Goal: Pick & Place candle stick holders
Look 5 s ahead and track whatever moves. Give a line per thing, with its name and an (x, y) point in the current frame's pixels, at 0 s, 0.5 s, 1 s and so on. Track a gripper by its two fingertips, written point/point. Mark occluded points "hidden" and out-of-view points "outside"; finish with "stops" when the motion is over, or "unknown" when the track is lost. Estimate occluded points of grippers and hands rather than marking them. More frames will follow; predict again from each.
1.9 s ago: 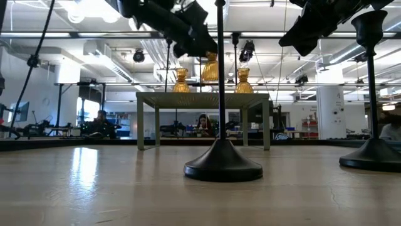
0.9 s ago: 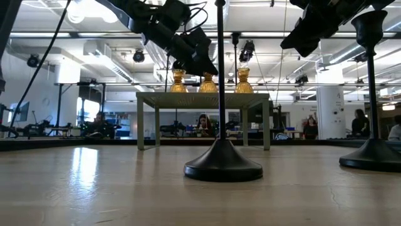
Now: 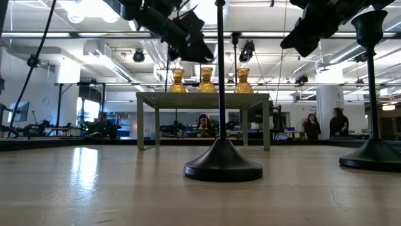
amber glass candle holder: (244, 82) (244, 82) (244, 82) (244, 82) (244, 82) (244, 82) (244, 82) (232, 82) stops
robot's left gripper: (204, 62)/(210, 58) (197, 24)/(200, 17) (164, 5)/outside (149, 5)/outside (149, 6)/outside (149, 7)/outside (149, 7)/outside (149, 9)/outside (149, 10)/(144, 1) (149, 10)/(144, 0) (152, 13)/(147, 4)
robot's right gripper: (283, 46)/(283, 46) (275, 50)/(275, 50) (266, 56)/(267, 56) (255, 67)/(259, 69) (248, 74)/(252, 75) (249, 76)/(251, 77) (248, 75)/(249, 76) (240, 88)/(240, 88) (243, 69)/(243, 69) (234, 54)/(234, 54) (213, 71)/(213, 71)

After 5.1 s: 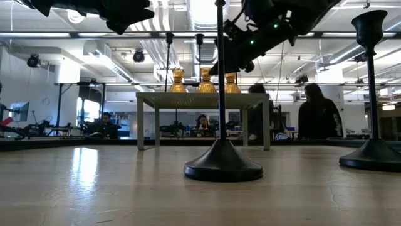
robot's left gripper: (152, 14)/(148, 5) (152, 14)/(148, 5) (152, 14)/(148, 4) (152, 14)/(148, 4) (152, 14)/(148, 5) (154, 18)/(150, 8) (157, 22)/(153, 13) (155, 21)/(151, 11) (155, 21)/(151, 11) (155, 21)/(151, 11) (156, 17)/(152, 7)
robot's right gripper: (210, 73)/(210, 73) (211, 76)/(211, 76) (212, 75)/(212, 75) (210, 73)/(210, 73) (214, 41)/(214, 41) (257, 22)/(257, 22) (300, 12)/(300, 12) outside outside outside outside

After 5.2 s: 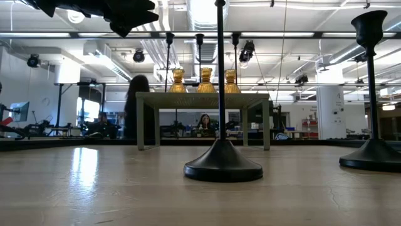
black metal candlestick: hidden hidden hidden (400, 85) (355, 50) (302, 22) (276, 31) (258, 47) (244, 58) (242, 61) (242, 62)
robot's left gripper: (156, 17)/(152, 7) (156, 17)/(152, 7) (156, 18)/(152, 8) (155, 20)/(152, 10) (155, 20)/(152, 10) (155, 20)/(152, 10) (155, 22)/(151, 13) (155, 23)/(151, 14) (154, 25)/(150, 16) stops
robot's right gripper: outside outside outside outside (343, 41)/(343, 41) outside (257, 26)/(257, 26) (244, 46)/(244, 47) (239, 50)/(239, 50) (237, 58)/(237, 59) (237, 60)/(237, 60)

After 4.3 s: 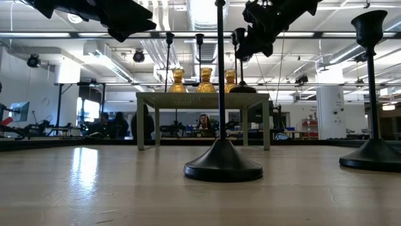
black metal candlestick: (373, 91) (373, 91) (373, 91) (373, 91) (373, 91) (373, 91) (373, 91) (373, 91) (373, 91) (374, 87) (357, 67)
robot's right gripper: (236, 56)/(236, 56) (237, 59)/(237, 60) (237, 59)/(238, 61) (247, 50)/(249, 55) (305, 28)/(304, 36) (360, 41)/(357, 49) (400, 65)/(395, 71) outside (388, 71)/(368, 84) (383, 71)/(362, 84) (350, 48)/(349, 48)

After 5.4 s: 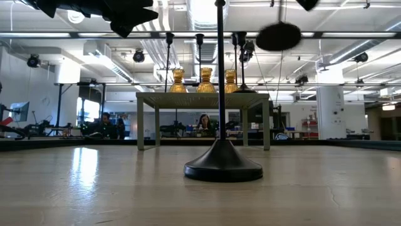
black metal candlestick: (280, 13) (221, 11) (190, 6) (185, 5) (187, 4) (181, 5) (174, 6) (164, 15) (156, 24) (162, 39) (161, 48)
robot's left gripper: (156, 15)/(151, 4) (154, 3)/outside outside outside outside outside outside (169, 6)/(169, 5) (159, 23)/(159, 23) (166, 40)/(167, 39) (173, 50)/(173, 50)
robot's right gripper: outside outside outside outside outside outside outside (278, 9)/(279, 14) (294, 27)/(295, 31) stops

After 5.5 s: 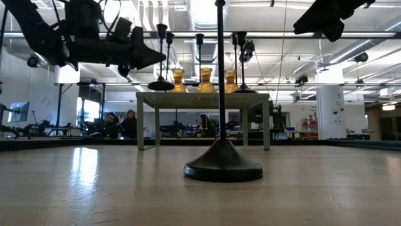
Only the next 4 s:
black metal candlestick: (161, 57) (166, 60) (169, 62) stops
robot's left gripper: (164, 57)/(164, 56) (172, 63)/(172, 63) (172, 65)/(173, 65) (172, 68)/(173, 67) (169, 66)/(172, 63) (154, 58)/(157, 53) (137, 42)/(124, 31) (134, 36)/(111, 21) (154, 47)/(128, 31)

